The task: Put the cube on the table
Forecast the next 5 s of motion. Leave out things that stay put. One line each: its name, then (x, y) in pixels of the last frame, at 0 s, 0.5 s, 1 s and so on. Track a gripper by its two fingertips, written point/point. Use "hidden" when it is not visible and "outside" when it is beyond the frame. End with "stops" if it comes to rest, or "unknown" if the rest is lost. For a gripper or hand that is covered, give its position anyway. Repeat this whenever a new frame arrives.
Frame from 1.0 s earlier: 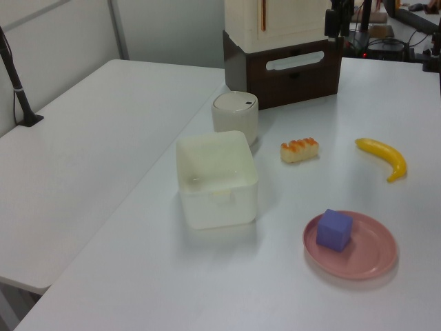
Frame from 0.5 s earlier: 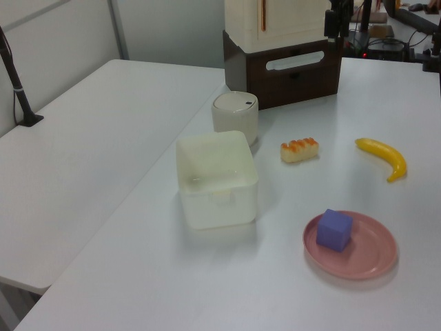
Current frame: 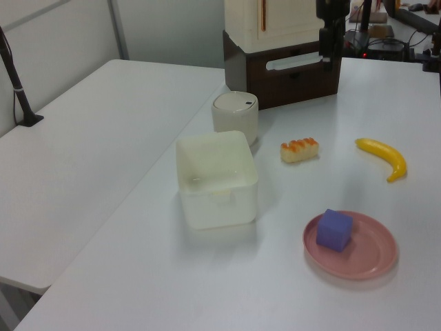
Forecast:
purple cube: (334, 230) (334, 230) (334, 230) (333, 234) (337, 230) (328, 193) (324, 165) (332, 163) (340, 168) (344, 172) (344, 172)
gripper: (337, 57)/(328, 71) (343, 112)/(338, 128) (346, 181)/(338, 203) (346, 221)/(338, 246) (349, 226)/(344, 242) (341, 184)/(335, 197) (333, 154)/(328, 165) (328, 125)/(316, 143) (330, 77)/(317, 92) (337, 55)/(326, 69) (345, 50)/(333, 64)

